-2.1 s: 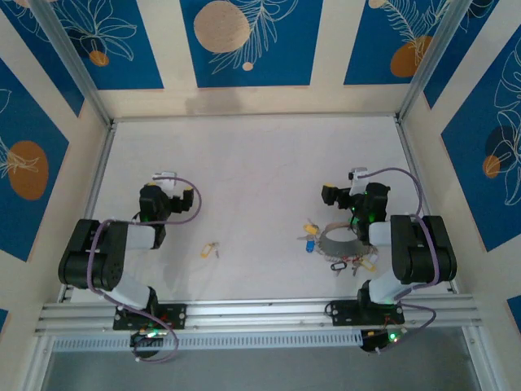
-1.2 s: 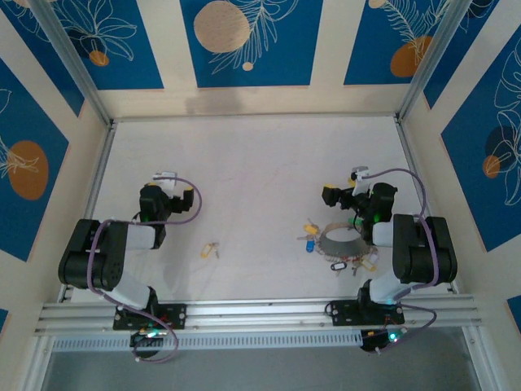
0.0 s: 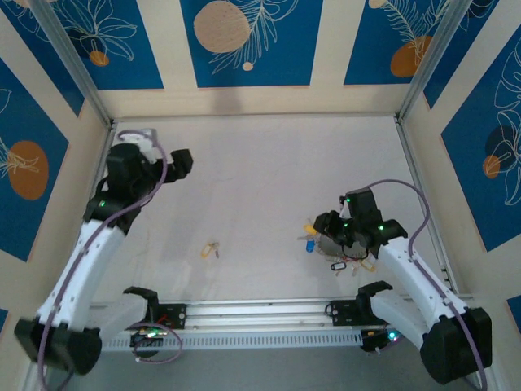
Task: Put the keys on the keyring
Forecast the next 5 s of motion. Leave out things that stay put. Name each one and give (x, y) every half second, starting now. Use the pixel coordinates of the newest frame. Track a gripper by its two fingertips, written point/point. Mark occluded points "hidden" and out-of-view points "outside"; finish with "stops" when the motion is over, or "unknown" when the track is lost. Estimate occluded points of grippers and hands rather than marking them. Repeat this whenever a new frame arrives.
robot's left gripper: (157, 157)/(186, 153) (191, 190)/(215, 183) (192, 192)/(216, 184) (191, 191)/(215, 183) (190, 191)/(214, 183) (190, 190)/(214, 181) stops
robot's right gripper: (316, 224)/(324, 230) (317, 235)/(326, 241) (302, 234)/(315, 240) (297, 239)/(312, 245) (284, 229)/(298, 235) (287, 213)/(302, 218) (306, 234)/(315, 238) (308, 237)/(315, 240) (310, 237)/(316, 239) (313, 237)/(315, 238) (313, 235)/(313, 235)

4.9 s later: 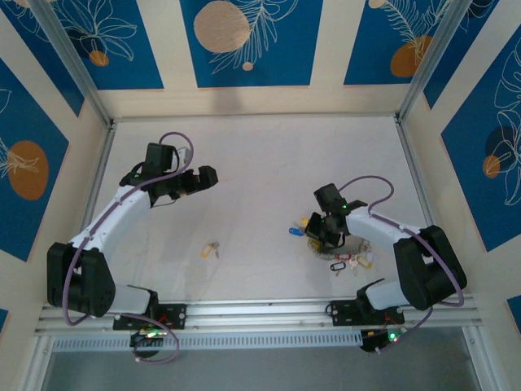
large metal keyring with tagged keys: (336, 241) (335, 239) (324, 236) (314, 234) (311, 234) (310, 233) stops
robot's left gripper: (193, 188)/(216, 179) (201, 183)/(224, 181) (250, 207)/(256, 224) (275, 229)/(275, 237) (284, 230)/(285, 237) (287, 230)/(288, 235) (287, 230)/(288, 234) (286, 232)/(286, 232) (286, 232)/(286, 233) (288, 230)/(289, 235) (287, 229)/(287, 229)
robot's right gripper: (312, 235)/(313, 235) (314, 229)/(314, 229) (304, 222)/(305, 222) (293, 224)/(293, 224) (292, 228)/(292, 229) (291, 228)/(291, 229) (290, 229)/(290, 229) (290, 230)/(290, 230) (291, 230)/(291, 231) (291, 231)/(291, 231) (293, 226)/(295, 233)

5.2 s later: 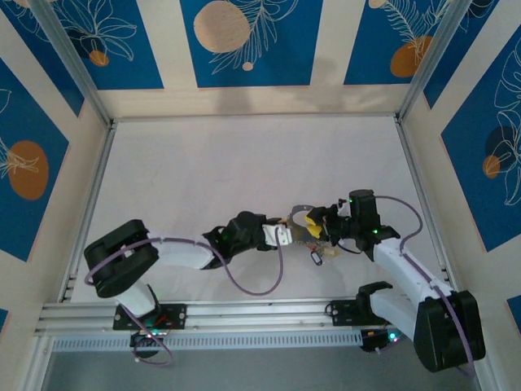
large metal keyring with tagged keys: (308, 230) (287, 229) (267, 229) (247, 229) (250, 231) (253, 234) (256, 237) (258, 239) (257, 237) (254, 240) (252, 239)
robot's left gripper: (285, 222)/(285, 222) (259, 194)/(259, 194) (248, 211)/(248, 211) (250, 218)/(250, 218) (252, 223)/(252, 223) (250, 220)/(249, 229) (252, 215)/(252, 222) (256, 222)/(255, 229) (258, 224)/(257, 228) (254, 225)/(254, 225) (252, 223)/(252, 223)
robot's right gripper: (304, 217)/(307, 225) (297, 202)/(300, 200) (274, 222)/(276, 208) (262, 227)/(262, 217) (256, 226)/(256, 219) (256, 223)/(256, 223) (261, 224)/(261, 223) (259, 225)/(259, 225) (258, 227)/(258, 227) (258, 223)/(259, 216) (258, 227)/(259, 218)

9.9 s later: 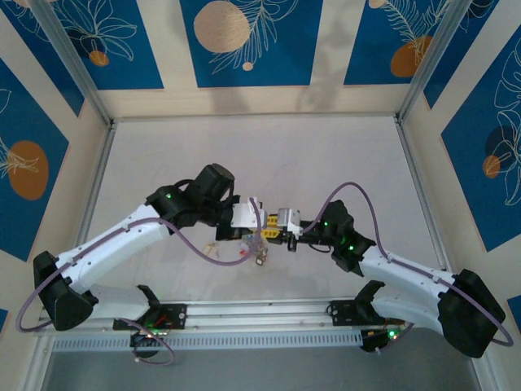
robot's right gripper: (259, 230)/(260, 224) (259, 227)/(259, 227) (263, 226)/(263, 226) (263, 227)/(263, 226) (263, 230)/(264, 227) (262, 234)/(263, 232) (259, 238)/(259, 238) (256, 236)/(256, 236) (258, 236)/(258, 234) (253, 238)/(253, 238) (256, 237)/(256, 229)

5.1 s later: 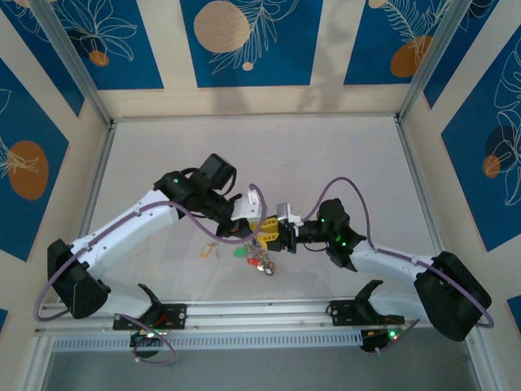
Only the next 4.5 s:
large metal keyring with tagged keys: (256, 245) (253, 244) (253, 243) (257, 241) (267, 239) (265, 240) (267, 239) (267, 240) stops
robot's left gripper: (257, 233)/(257, 233) (258, 232)/(258, 232) (259, 231)/(259, 231) (253, 215)/(253, 227) (255, 212)/(256, 227) (257, 206)/(259, 223) (261, 209)/(261, 226) (263, 208)/(264, 224) (260, 212)/(261, 227) (261, 204)/(263, 219)
robot's right gripper: (257, 237)/(257, 229) (256, 237)/(256, 232) (256, 234)/(256, 230) (261, 227)/(261, 227) (269, 226)/(269, 226) (269, 226)/(269, 226) (269, 226)/(269, 226) (269, 227)/(269, 227) (270, 229)/(270, 228) (269, 232)/(269, 231)

